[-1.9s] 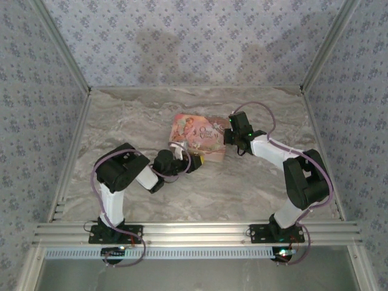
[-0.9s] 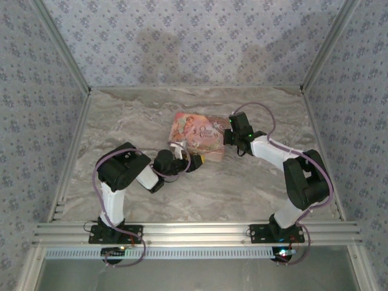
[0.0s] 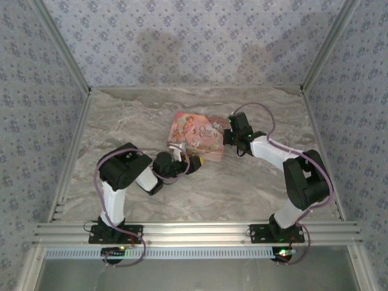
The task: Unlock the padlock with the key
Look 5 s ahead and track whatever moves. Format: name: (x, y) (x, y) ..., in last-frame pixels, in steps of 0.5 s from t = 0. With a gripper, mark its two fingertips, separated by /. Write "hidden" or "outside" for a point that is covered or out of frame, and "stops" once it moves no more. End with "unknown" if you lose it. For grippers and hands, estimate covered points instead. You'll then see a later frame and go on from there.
pink illustrated tin box: (199, 136) (199, 136) (199, 136) (199, 136) (199, 136) (200, 136) (202, 135) (204, 135) (206, 134) (207, 133) (209, 132)
small blue padlock: (195, 156) (195, 156) (195, 156) (195, 156) (194, 155) hidden hidden hidden hidden (201, 147) (202, 147)
robot's left gripper: (198, 159)/(203, 159) (196, 157)/(199, 157) (197, 156)/(200, 156) (199, 157)/(204, 156) (198, 156)/(201, 156) (197, 156)/(197, 156) (197, 156)/(198, 156) (198, 157)/(199, 156) (201, 154)/(202, 154) (202, 148)/(203, 147) (205, 146)/(205, 145)
robot's right gripper: (230, 135)/(230, 135) (230, 135)/(230, 135) (230, 135)/(230, 135) (230, 135)/(230, 135) (230, 135)/(230, 135) (230, 136)/(230, 136) (234, 134)/(234, 134) (236, 144)/(237, 144) (224, 159)/(224, 159) (220, 162)/(221, 162) (214, 161)/(214, 161)

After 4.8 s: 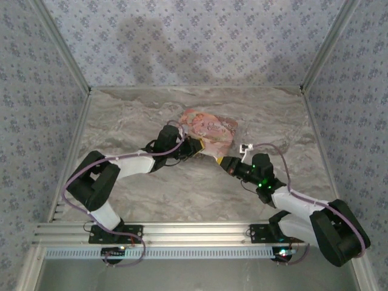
pink illustrated tin box: (208, 133) (211, 132) (213, 131) (213, 131) stops
small blue padlock: (201, 147) (204, 147) (207, 146) stops
small silver key: (201, 155) (206, 153) (210, 151) stops
robot's left gripper: (202, 147)/(203, 147) (207, 144)/(208, 143) (208, 144)/(209, 143) stops
robot's right gripper: (218, 160)/(218, 160) (212, 160)/(212, 160) (214, 154)/(214, 154) stops

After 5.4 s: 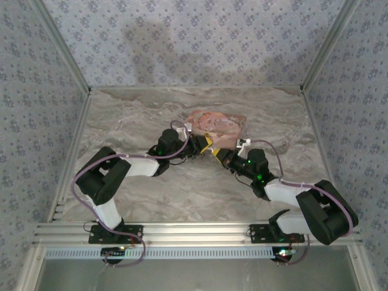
small silver key: (211, 149) (211, 149) (211, 149) (211, 149) (210, 149) (207, 150) (203, 152) (205, 151) (207, 149) (209, 147) (214, 156)
robot's left gripper: (211, 143)/(211, 142) (211, 143)/(212, 142) (211, 143)/(212, 142) (211, 143)/(211, 143) (211, 143)/(211, 142) (211, 141)/(211, 140) (212, 142)/(212, 141) (212, 142)/(212, 142) (211, 142)/(212, 141) (210, 142)/(210, 141) (213, 150)/(214, 149)
robot's right gripper: (214, 152)/(214, 152) (214, 151)/(214, 151) (214, 151)/(214, 151) (213, 151)/(214, 151) (213, 150)/(213, 150) (214, 148)/(214, 148) (217, 146)/(217, 146) (214, 146)/(214, 147) (212, 144)/(213, 145) (211, 144)/(211, 145) (215, 151)/(217, 155)

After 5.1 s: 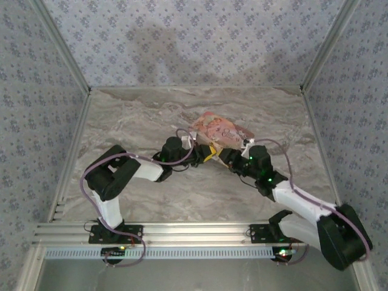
pink illustrated tin box: (221, 136) (223, 138) (224, 139) (225, 138) (225, 137) (223, 136) (223, 136) (219, 137) (216, 138) stops
small blue padlock: (212, 151) (212, 152) (213, 152) hidden hidden hidden hidden hidden (203, 162) stops
small silver key: (215, 158) (213, 160) hidden hidden hidden hidden hidden hidden (203, 169) (205, 170) (206, 171)
robot's left gripper: (214, 152)/(215, 151) (214, 154)/(215, 153) (215, 153)/(215, 152) (215, 151)/(216, 150) (215, 150)/(215, 149) (214, 149)/(214, 148) (213, 151)/(213, 150) (205, 163)/(206, 161) (195, 162)/(201, 159) (181, 127)/(191, 125) (188, 130)/(197, 128)
robot's right gripper: (218, 153)/(221, 157) (227, 161)/(231, 162) (215, 161)/(223, 159) (213, 159)/(222, 154) (212, 156)/(220, 151) (215, 154)/(216, 153) (211, 160)/(217, 156) (213, 172)/(220, 169) (211, 170)/(218, 168) (224, 164)/(239, 166) (236, 156)/(249, 162)

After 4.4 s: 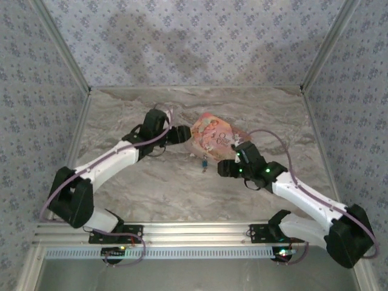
pink illustrated tin box: (217, 139) (214, 139) (211, 139) stops
robot's left gripper: (181, 135)/(190, 133) (187, 129)/(197, 128) (183, 143)/(192, 140) (180, 149)/(190, 146) (180, 148)/(189, 146) (180, 148)/(190, 145) (180, 148)/(189, 145) (179, 147)/(188, 144) stops
robot's right gripper: (220, 167)/(233, 167) (237, 157)/(250, 163) (228, 139)/(240, 145) (230, 137)/(244, 139) (218, 168)/(229, 165) (209, 173)/(218, 170) (208, 172)/(214, 170) (210, 170)/(211, 170) stops

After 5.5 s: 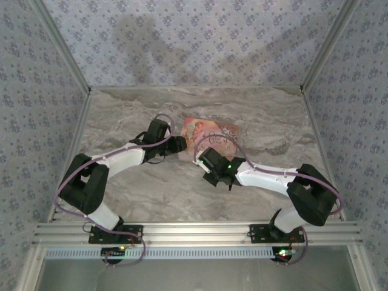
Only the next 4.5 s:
robot's left gripper: (178, 147)/(185, 144) (178, 147)/(185, 144) (178, 147)/(185, 144) (177, 146)/(184, 144) (178, 147)/(186, 144) (167, 142)/(177, 138) (153, 156)/(163, 151) (145, 158)/(156, 153) (145, 160)/(156, 155) (137, 147)/(158, 145)
robot's right gripper: (211, 170)/(211, 170) (211, 170)/(211, 170) (210, 169)/(210, 169) (208, 168)/(208, 168) (195, 162)/(195, 162) (193, 167)/(193, 166) (187, 180)/(187, 179) (173, 187)/(175, 183) (185, 170)/(194, 161) (236, 137)/(259, 135)

